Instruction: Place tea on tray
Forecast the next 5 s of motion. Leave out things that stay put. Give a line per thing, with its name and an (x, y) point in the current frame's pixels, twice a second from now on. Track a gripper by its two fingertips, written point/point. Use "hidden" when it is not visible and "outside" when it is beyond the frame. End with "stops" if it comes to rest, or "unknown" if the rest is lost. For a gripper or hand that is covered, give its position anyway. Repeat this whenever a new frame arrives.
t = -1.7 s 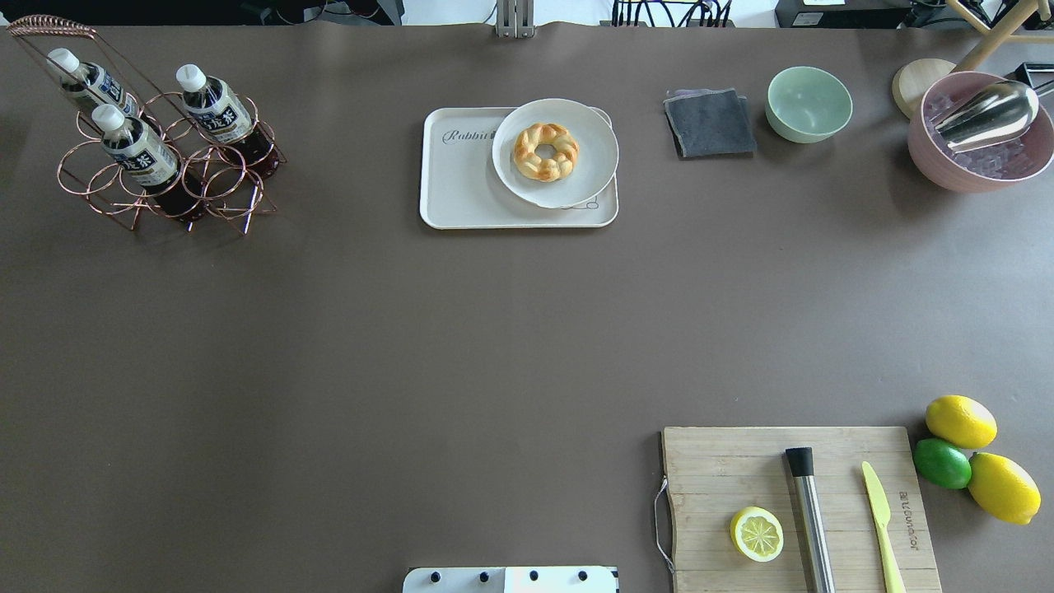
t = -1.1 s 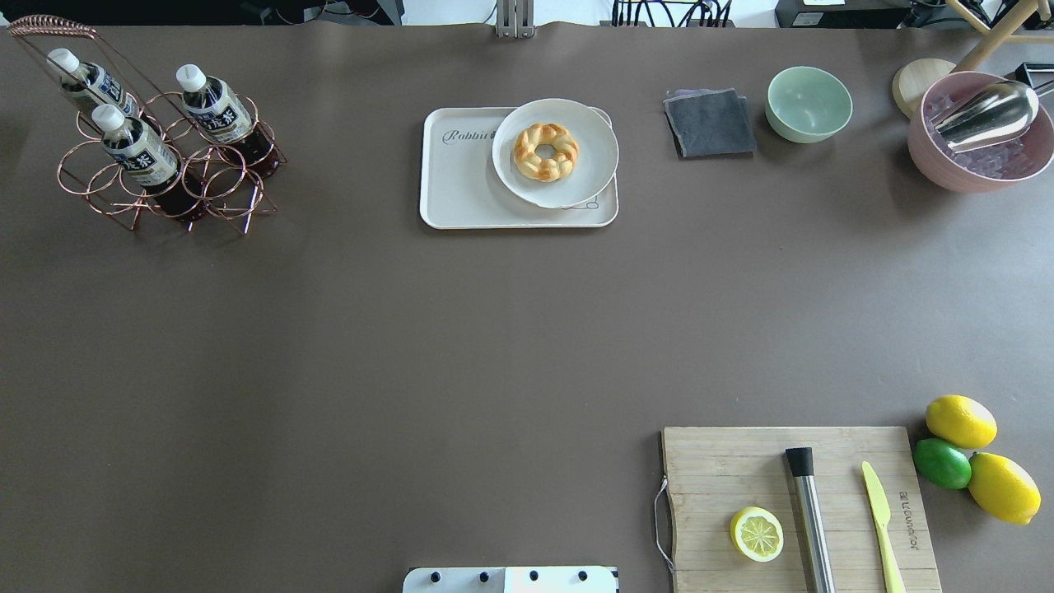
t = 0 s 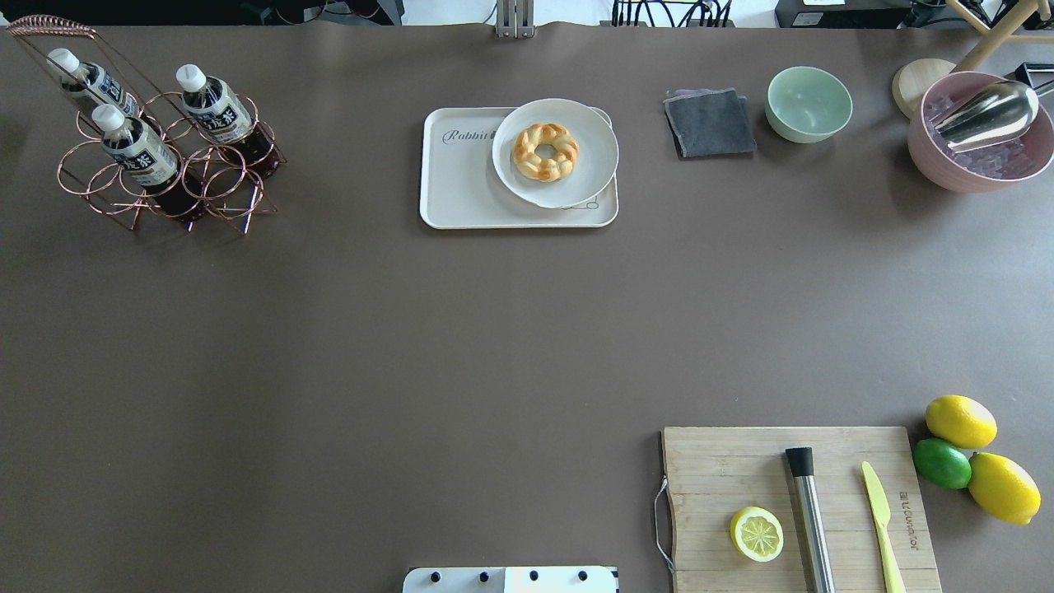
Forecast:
tea bottle with white cap: (150, 165) (150, 165) (150, 165) (150, 165) (150, 165) (150, 165) (150, 165) (150, 165) (150, 165) (137, 151) (124, 137)
robot's left gripper: outside outside outside outside outside outside/(27, 103) (25, 94)/(92, 101) (49, 104)/(113, 113) (65, 109)/(124, 117) (88, 118)/(125, 122) (91, 110)/(114, 113)

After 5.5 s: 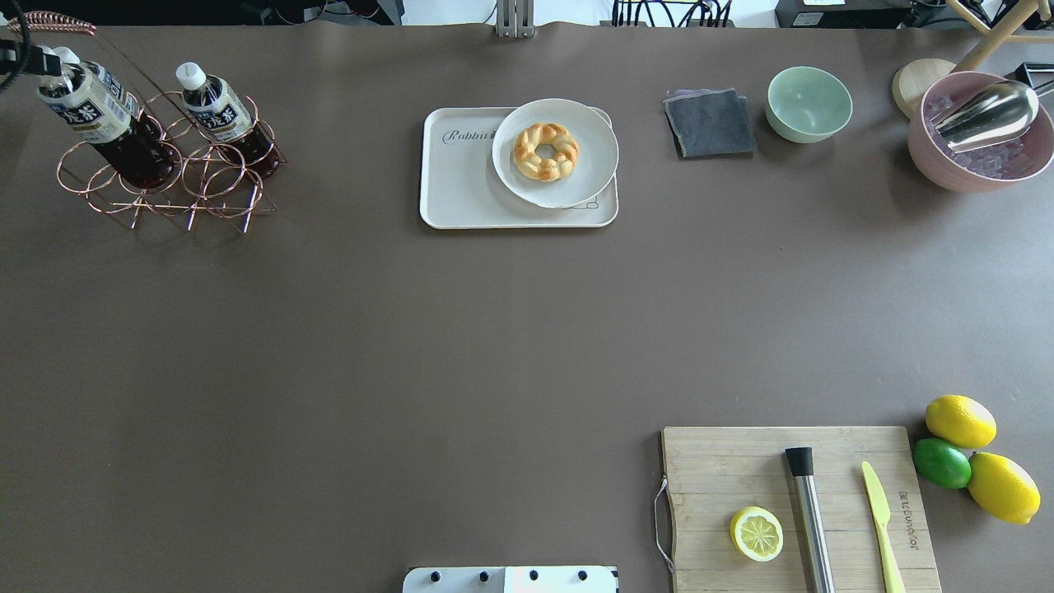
tea bottle with white cap: (112, 124) (77, 113) (153, 139) (294, 175) (423, 245) (473, 284) (491, 308) (500, 320) (502, 327) stops
robot's left gripper: (25, 60)/(50, 63) outside (59, 76)/(88, 75) (253, 102)/(282, 106) (409, 198)/(433, 207) (453, 239)/(477, 249) (467, 262)/(491, 272) (480, 279)/(504, 290) (484, 285)/(507, 296) (482, 280)/(519, 299) (427, 224)/(495, 253)

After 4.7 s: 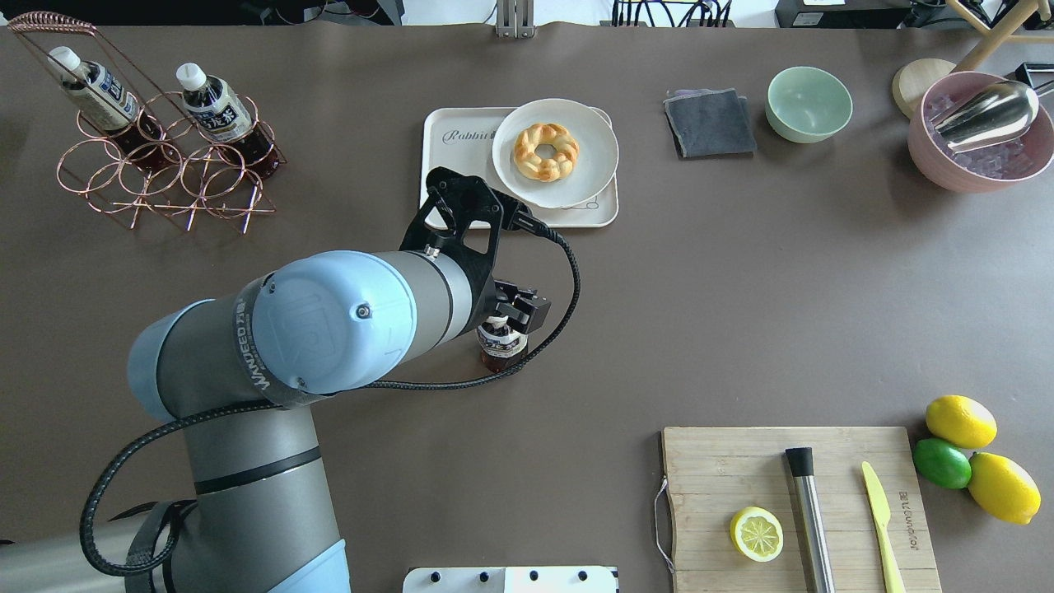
tea bottle with white cap: (502, 333) (502, 333) (502, 333) (502, 333) (502, 333) (502, 333) (502, 333) (489, 317) (473, 239) (450, 151) hidden
robot's left gripper: (468, 266)/(526, 294) (384, 186)/(454, 215) (185, 111)/(255, 146) (51, 113)/(112, 149) (37, 118)/(97, 154) (36, 119)/(97, 155) (31, 127)/(91, 163) (27, 132)/(87, 167) (25, 133)/(85, 168) outside/(8, 197) outside
robot's right gripper: outside outside (833, 177)/(902, 174) (589, 261)/(665, 259) (468, 288)/(546, 291) (459, 305)/(530, 307) (475, 313)/(513, 315) (472, 297)/(501, 299) (453, 220)/(482, 223) (423, 121)/(451, 124) (415, 101)/(441, 104)

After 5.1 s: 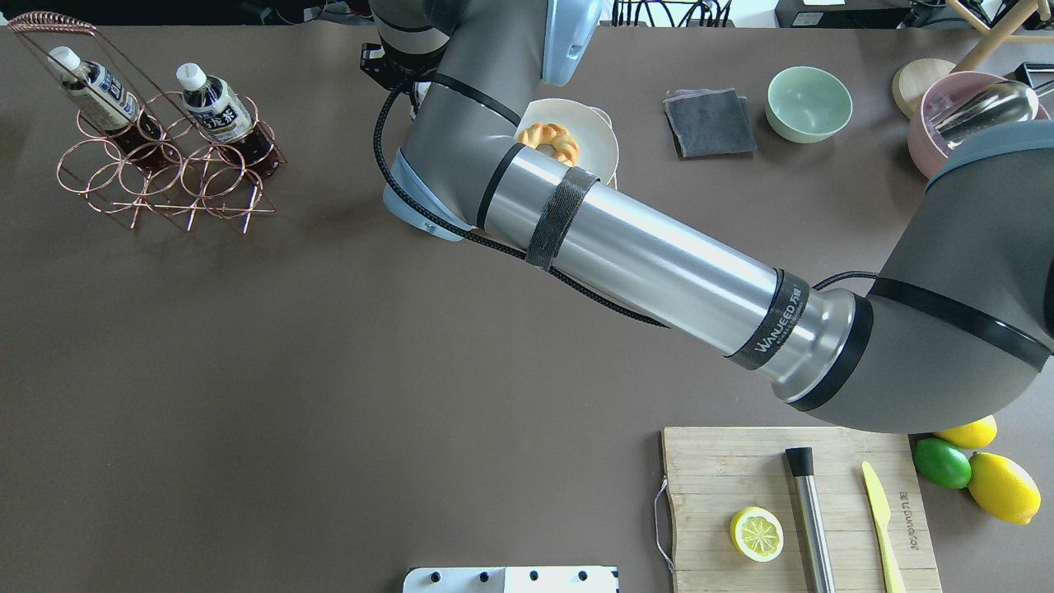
robot's right gripper: (413, 101)/(439, 104) (413, 101)/(439, 104) (417, 103)/(443, 106) (402, 97)/(456, 103) (501, 82)/(573, 87) (784, 78)/(855, 67) (1049, 125)/outside outside outside outside outside

